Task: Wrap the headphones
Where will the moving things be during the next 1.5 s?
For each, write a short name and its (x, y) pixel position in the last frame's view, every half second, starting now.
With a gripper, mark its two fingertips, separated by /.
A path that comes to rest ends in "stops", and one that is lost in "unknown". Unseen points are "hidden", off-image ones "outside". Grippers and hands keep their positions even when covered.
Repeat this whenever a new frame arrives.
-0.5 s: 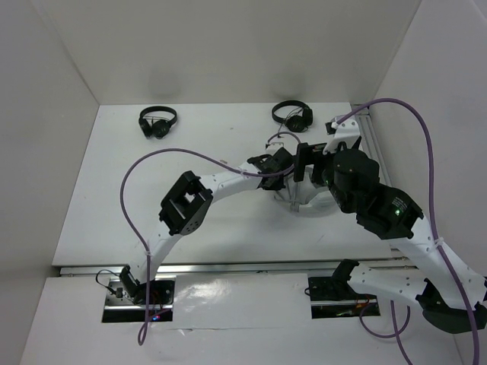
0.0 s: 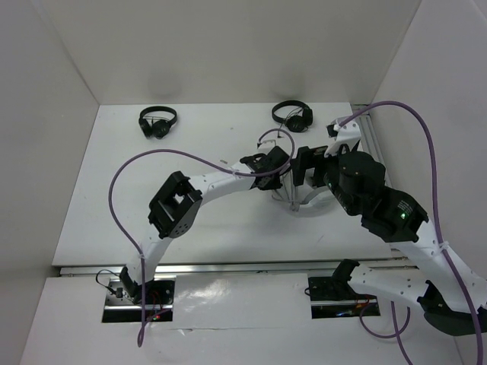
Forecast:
robot's left gripper: (269, 185)/(275, 185) (265, 184)/(273, 182) (248, 169)/(272, 165) (158, 172)/(187, 174)
robot's right gripper: (292, 160)/(324, 153) (289, 162)/(321, 154) (289, 165)/(320, 156) (304, 179)/(335, 173)

